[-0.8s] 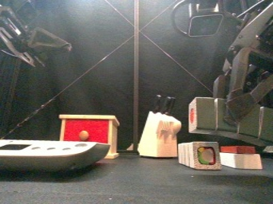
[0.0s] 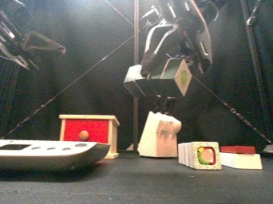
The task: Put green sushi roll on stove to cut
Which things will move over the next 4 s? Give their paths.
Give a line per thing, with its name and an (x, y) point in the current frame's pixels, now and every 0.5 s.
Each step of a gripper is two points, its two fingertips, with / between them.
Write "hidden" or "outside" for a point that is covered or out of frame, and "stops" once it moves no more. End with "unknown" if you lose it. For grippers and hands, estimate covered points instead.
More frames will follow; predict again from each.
green sushi roll: (157, 79) (134, 90) (111, 102) (96, 111) (93, 119) (89, 126) (84, 127) (82, 127) (76, 127)
left gripper: (39, 69)/(65, 51) (38, 71)/(65, 53) (37, 72)/(65, 55) (36, 73)/(64, 56) stops
right gripper: (144, 77)/(169, 77) (122, 86)/(143, 96) (100, 95)/(118, 115) (86, 103)/(103, 128) (83, 109)/(102, 132) (81, 114)/(102, 134) (80, 115)/(103, 130) (80, 114)/(103, 129) (72, 114)/(94, 130)

